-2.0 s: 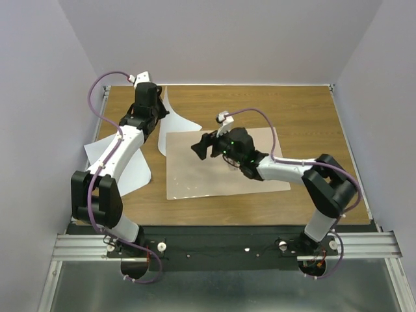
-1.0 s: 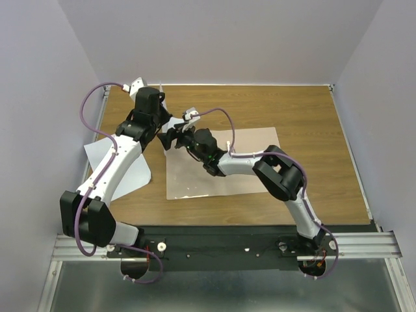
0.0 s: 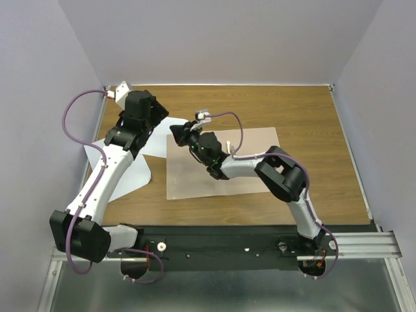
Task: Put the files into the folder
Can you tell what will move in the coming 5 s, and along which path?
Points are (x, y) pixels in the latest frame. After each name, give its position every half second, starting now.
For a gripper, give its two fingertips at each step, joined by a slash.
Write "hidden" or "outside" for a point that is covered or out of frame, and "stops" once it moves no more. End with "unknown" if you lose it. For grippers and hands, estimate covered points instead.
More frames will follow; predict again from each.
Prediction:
white paper sheet: (151, 135) (151, 135) (151, 135) (152, 134) (153, 134) (153, 133) (153, 133) (153, 133) (153, 133) (149, 125) (151, 131)
white paper sheet: (118, 164) (118, 164) (118, 164) (118, 163) (119, 162) (119, 161) (120, 160) (120, 160) (120, 159) (133, 146) (142, 147)
robot's left gripper: (148, 120)/(162, 108) (109, 157)/(120, 142) (107, 146)/(117, 135) (110, 151)/(119, 141) (118, 144)/(118, 144) (116, 130)/(116, 130) (144, 173)/(154, 167) (144, 179)/(154, 172) (149, 175)/(149, 175) (149, 146)/(149, 146) (158, 144)/(158, 144)
robot's right gripper: (170, 127)/(172, 127) (190, 136)/(203, 134) (207, 137)/(219, 136) (214, 134)/(227, 133) (217, 132)/(230, 132) (213, 137)/(225, 135) (211, 143)/(224, 140) (210, 146)/(222, 143) (210, 147)/(221, 143) (198, 163)/(206, 155) (169, 164)/(178, 150)

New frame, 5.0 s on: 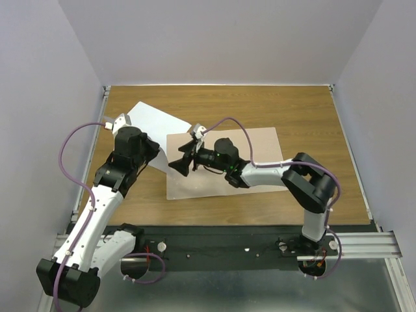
white paper sheet: (142, 147) (151, 146) (172, 137) (247, 119) (259, 147) (254, 151) (257, 155) (257, 158) stops
robot's left gripper: (158, 144)/(158, 144) (162, 144)/(162, 144) (157, 127)/(175, 119) (181, 140)/(199, 134) (198, 163)/(215, 159) (201, 162)/(218, 158) stops
robot's right gripper: (169, 164)/(178, 150) (160, 151)/(160, 151) (189, 133)/(189, 133) (266, 130)/(266, 130) (278, 164)/(278, 164) (272, 169)/(272, 169) (268, 177)/(268, 177) (265, 181)/(265, 181) stops

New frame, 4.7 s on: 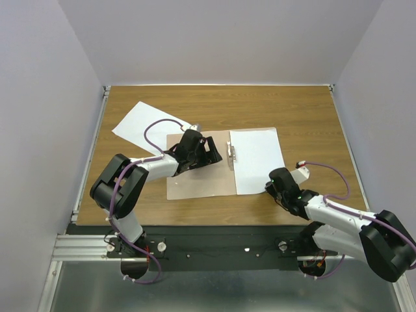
robot's right gripper: (268, 183)/(268, 183) (267, 181)/(267, 181) (264, 177)/(271, 183) (274, 174)/(289, 188) (277, 152)/(294, 166) (269, 130)/(287, 140) (260, 126)/(277, 133) (259, 125)/(275, 131) (257, 125)/(274, 131) (258, 115)/(275, 120) (215, 129)/(227, 127)

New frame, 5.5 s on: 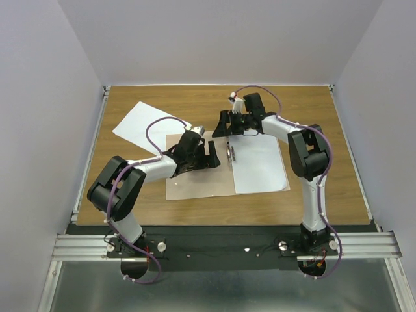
robot's left gripper: (202, 164)/(219, 163) (202, 164)/(219, 163) (202, 164)/(219, 163) (202, 164)/(219, 162) (202, 164)/(219, 162) (208, 148)/(222, 145) (219, 147)/(225, 145) (223, 149)/(227, 148) (226, 150)/(226, 150) stops
robot's right gripper: (213, 136)/(223, 135) (214, 143)/(224, 142) (213, 145)/(221, 144) (216, 150)/(224, 149) (219, 153)/(227, 150) (235, 140)/(251, 140) (245, 145)/(262, 148) (246, 153)/(263, 156) (244, 155)/(260, 158) (231, 155)/(239, 159) (229, 156)/(233, 158)

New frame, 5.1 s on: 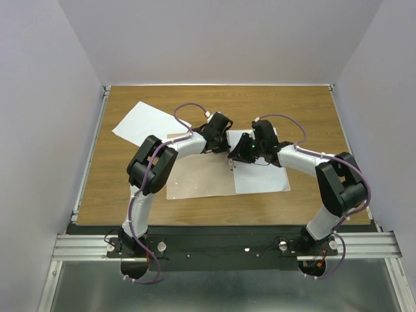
white paper sheet: (258, 161) (258, 160) (259, 160) (261, 160) (262, 160) (262, 159) (262, 159) (261, 160) (259, 161) (261, 160) (271, 162)
tan folder with metal clip: (226, 163) (227, 163) (228, 164) (229, 162) (230, 161) (230, 160) (230, 160) (229, 161) (228, 161) (229, 160) (239, 160)
robot's left gripper: (228, 150)/(228, 150) (228, 150)/(228, 150) (229, 150)/(229, 150) (230, 149)/(230, 149) (231, 148)/(231, 148) (232, 146)/(232, 146) (232, 146)/(232, 146) (230, 147)/(230, 146) (210, 137)/(228, 135) (161, 163)/(178, 155) (153, 150)/(168, 139)
robot's right gripper: (228, 157)/(232, 158) (232, 163)/(232, 163) (235, 167)/(235, 167) (234, 169)/(234, 169) (239, 167)/(239, 167) (237, 168)/(237, 168) (237, 172)/(240, 172) (236, 163)/(247, 165) (235, 153)/(248, 155) (227, 155)/(239, 154) (239, 154)/(244, 155)

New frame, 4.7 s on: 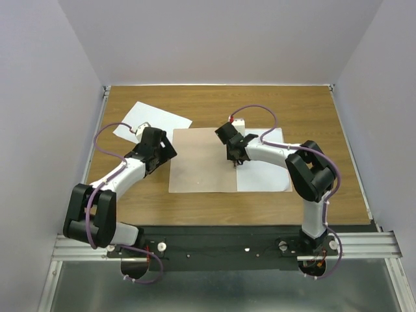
white paper sheet: (153, 128) (154, 128) (156, 127) (160, 139) (163, 146) (163, 147) (164, 147) (164, 147) (163, 146) (166, 142) (180, 122)
white paper sheet: (262, 159) (278, 164) (286, 167) stops
tan folder with metal clip: (229, 160) (246, 161) (255, 163) stops
robot's left gripper: (156, 161)/(172, 152) (152, 142)/(168, 132) (152, 141)/(167, 133) (160, 155)/(177, 149) (165, 162)/(182, 156) (165, 162)/(182, 155) (165, 162)/(182, 156) (165, 162)/(182, 156) (165, 162)/(182, 156) (163, 166)/(181, 159) (164, 154)/(182, 147)
robot's right gripper: (234, 155)/(239, 155) (250, 155)/(254, 155) (255, 156)/(271, 158) (216, 124)/(232, 123) (188, 126)/(200, 121) (187, 137)/(196, 132) (188, 148)/(194, 145) (182, 145)/(188, 144) (181, 146)/(184, 144) (184, 146)/(184, 146) (203, 125)/(203, 125)

